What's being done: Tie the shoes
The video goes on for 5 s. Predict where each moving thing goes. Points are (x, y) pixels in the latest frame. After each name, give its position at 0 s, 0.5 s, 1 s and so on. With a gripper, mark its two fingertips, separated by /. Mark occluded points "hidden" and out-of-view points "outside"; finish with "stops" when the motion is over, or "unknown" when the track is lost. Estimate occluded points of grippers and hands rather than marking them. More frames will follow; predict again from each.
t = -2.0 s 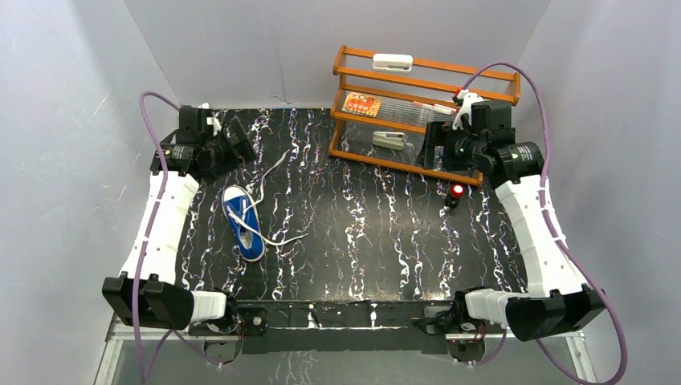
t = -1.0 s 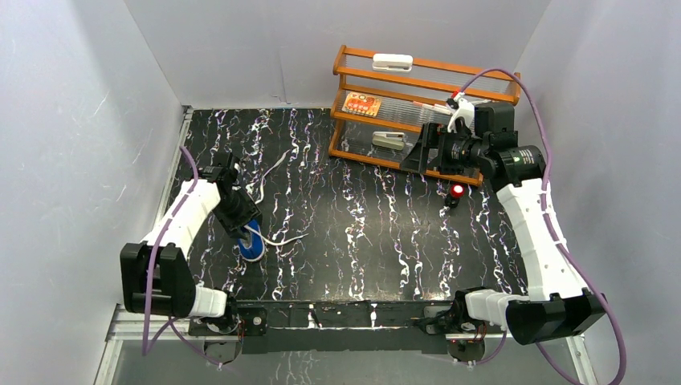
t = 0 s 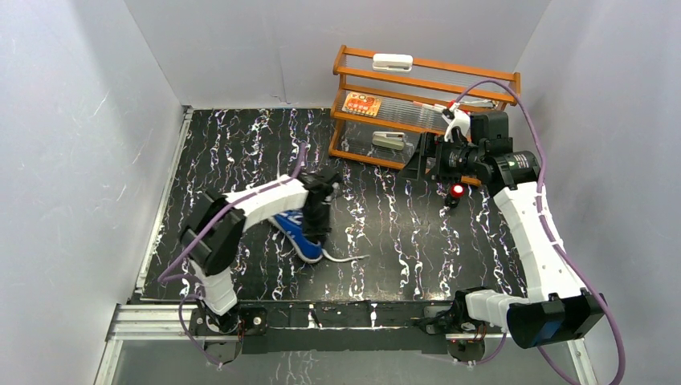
blue sneaker with white laces: (295, 231) (314, 234) (326, 236) stops
robot's left gripper: (322, 247)/(323, 247) (315, 266)/(329, 267) (307, 221)/(339, 217) (299, 238)/(323, 226) (308, 247)/(325, 234) (307, 232)/(329, 216) (312, 193)/(326, 172) (327, 192)/(328, 191) (306, 210)/(307, 210) (305, 213)/(306, 212) (303, 217)/(304, 217)
robot's right gripper: (400, 174)/(424, 176) (390, 199)/(411, 199) (364, 206)/(384, 211) (346, 214)/(357, 222) (341, 218)/(341, 218) (334, 197)/(334, 197) (319, 196)/(319, 196) (319, 200)/(320, 200) (334, 274)/(348, 255) (343, 283)/(351, 268) (354, 268)/(354, 268)

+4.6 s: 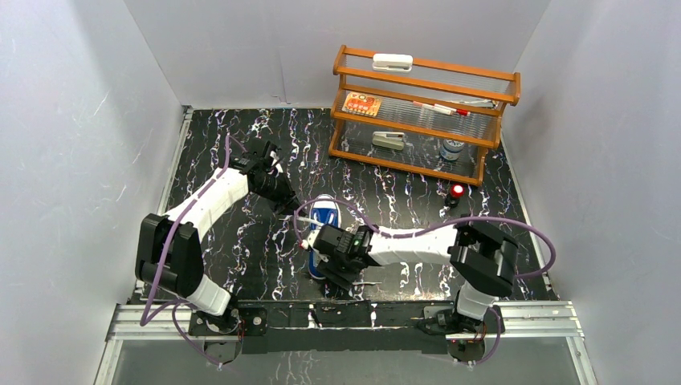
robot's left gripper: (305, 214)/(306, 213) (301, 221)/(302, 220) (293, 240)/(297, 237) (277, 221)/(301, 213) (297, 224)/(305, 230) (307, 229)/(308, 230) (316, 214)/(317, 214) (324, 212)/(325, 213) (326, 215)/(327, 216) (324, 215)/(327, 219) (329, 220)/(331, 224)
robot's right gripper: (343, 284)/(351, 269) (354, 262)/(354, 262) (336, 220)/(336, 220) (343, 209)/(343, 209) (345, 200)/(345, 200) (339, 202)/(339, 202) (340, 195)/(340, 195) (344, 190)/(344, 190) stops

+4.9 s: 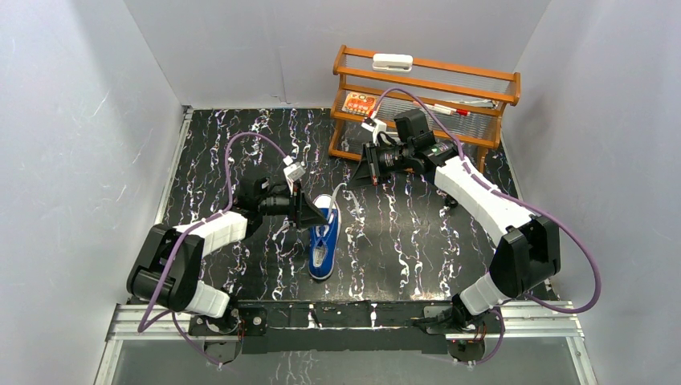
robot's right gripper: (347, 186)/(347, 186) (345, 185)/(345, 185) (339, 180)/(339, 180) (328, 186)/(328, 186) (320, 192)/(320, 192) (321, 196)/(321, 196) (319, 203)/(319, 203) (324, 207)/(324, 207) (324, 206)/(324, 206) (317, 219)/(317, 219) (321, 225)/(321, 225)

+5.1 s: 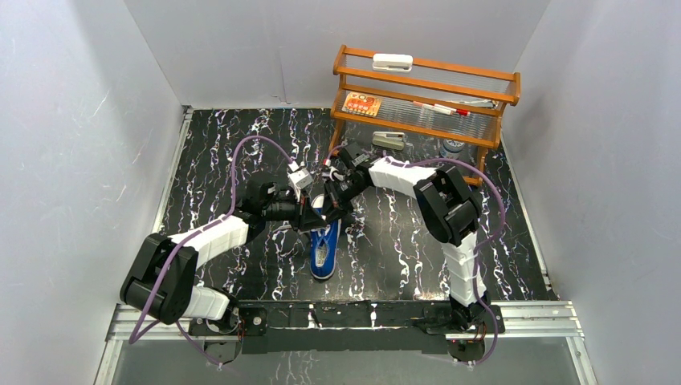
robot's right gripper: (319, 225)/(319, 225) (323, 226)/(323, 226) (320, 228)/(320, 228) (327, 221)/(337, 223) (338, 223)/(346, 228) (328, 225)/(328, 225) (323, 228)/(323, 228) (328, 222)/(338, 224) (319, 234)/(333, 235) (327, 233)/(328, 233) (332, 234)/(332, 234)

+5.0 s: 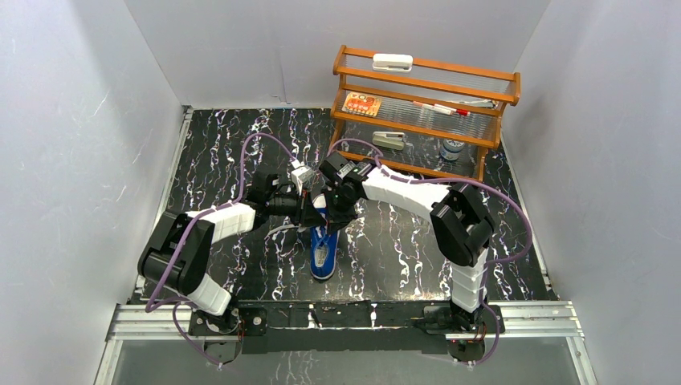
blue sneaker with white laces: (323, 237) (323, 237) (323, 237) (325, 237) (326, 237) (326, 240) (327, 240) (327, 240) (335, 238) (344, 232) (344, 232)
robot's left gripper: (326, 221)/(327, 222) (313, 210)/(329, 216) (280, 216)/(303, 201) (292, 233)/(302, 210) (303, 231)/(303, 230) (287, 236)/(288, 235) (283, 239)/(284, 238) (295, 230)/(297, 230) (296, 239)/(309, 230) (332, 233)/(341, 224) (316, 219)/(326, 208)
robot's right gripper: (330, 232)/(330, 232) (356, 257)/(356, 257) (381, 255)/(381, 255) (386, 255)/(386, 255) (396, 245)/(396, 245) (446, 238)/(446, 238) (450, 235)/(450, 235) (433, 219)/(433, 219) (430, 211)/(430, 211) stops

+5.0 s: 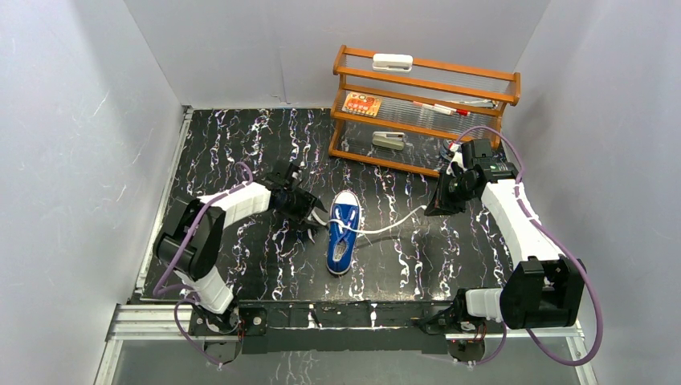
robot's left gripper: (318, 224)/(325, 212) (326, 229)/(329, 220) (326, 220)/(327, 219) (332, 221)/(333, 220) (332, 227)/(333, 227) (332, 229)/(333, 230) (338, 217)/(339, 217) stops
robot's right gripper: (427, 213)/(427, 213) (427, 212)/(427, 212) (426, 203)/(426, 203) (372, 164)/(372, 164) (308, 193)/(308, 193) (310, 228)/(310, 228) (331, 193)/(347, 198) (333, 271)/(340, 248) (300, 240)/(295, 217) (311, 236)/(302, 216) (303, 226)/(299, 218)

